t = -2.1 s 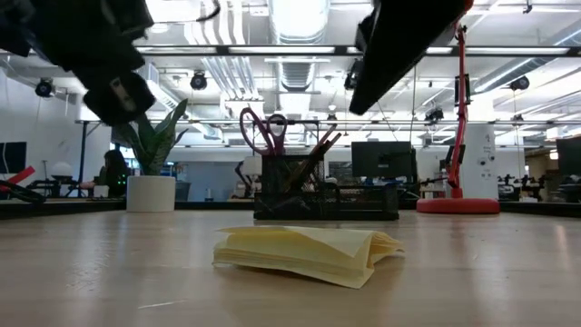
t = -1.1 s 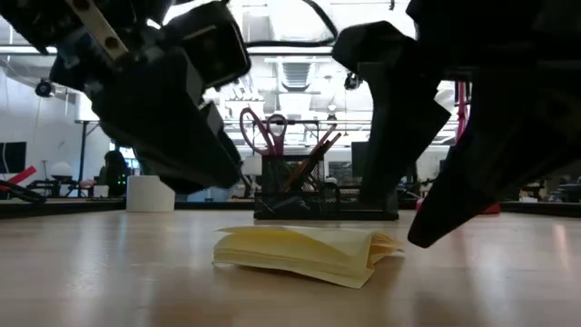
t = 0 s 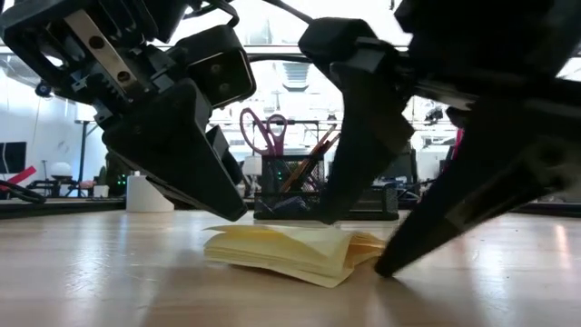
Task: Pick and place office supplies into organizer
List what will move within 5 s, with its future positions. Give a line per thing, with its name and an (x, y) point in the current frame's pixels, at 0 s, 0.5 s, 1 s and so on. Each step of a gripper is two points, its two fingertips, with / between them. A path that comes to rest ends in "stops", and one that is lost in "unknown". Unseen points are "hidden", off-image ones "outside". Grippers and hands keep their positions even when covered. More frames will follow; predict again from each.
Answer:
yellow sticky note pad: (294, 254) (250, 242) (247, 231) (314, 162) (347, 147) (370, 145) (357, 180) (355, 198) (356, 209) stops
robot's left gripper: (236, 205)/(236, 205) (235, 205)/(235, 205) (241, 200)/(241, 200) (237, 114)/(237, 114) (196, 89)/(196, 89) (148, 128)/(148, 128) (143, 142)/(143, 142) (146, 148)/(146, 148) (156, 131)/(156, 131) outside outside
robot's right gripper: (374, 273)/(326, 229) (311, 253)/(290, 228) (290, 237)/(289, 235) (318, 161)/(318, 160) (382, 120)/(382, 120) (379, 132)/(379, 132) (362, 171)/(362, 170) (355, 192)/(355, 191) (342, 179)/(343, 173) outside outside

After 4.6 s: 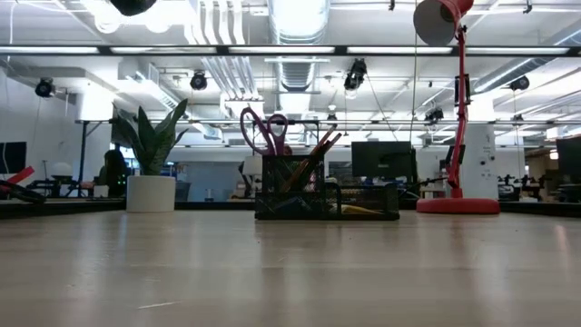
robot's left gripper: outside outside outside outside outside (129, 32)/(129, 32) (145, 94)/(145, 94) (153, 118)/(153, 118) (153, 120)/(153, 120) (150, 90)/(150, 90) (149, 77)/(149, 77)
robot's right gripper: outside outside outside outside outside (493, 28)/(472, 51) (463, 77)/(454, 98) (464, 57)/(450, 70) (463, 61)/(450, 78) (473, 28)/(458, 47) (468, 38)/(454, 56)

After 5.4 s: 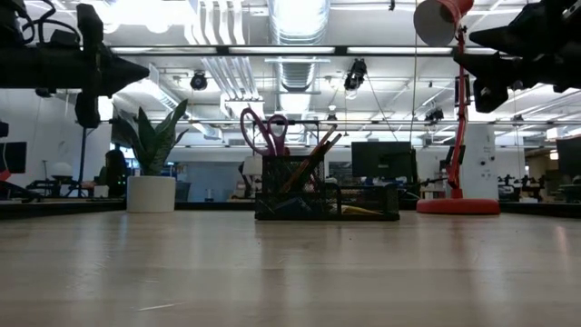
robot's left gripper: (148, 78)/(148, 78) (155, 84)/(155, 84) (147, 91)/(147, 91) (149, 101)/(149, 101) (150, 108)/(150, 108) stops
robot's right gripper: (468, 38)/(454, 56) (468, 38)/(454, 56) (468, 38)/(454, 56) (468, 38)/(454, 56) (470, 56)/(455, 65) (462, 61)/(451, 70) stops

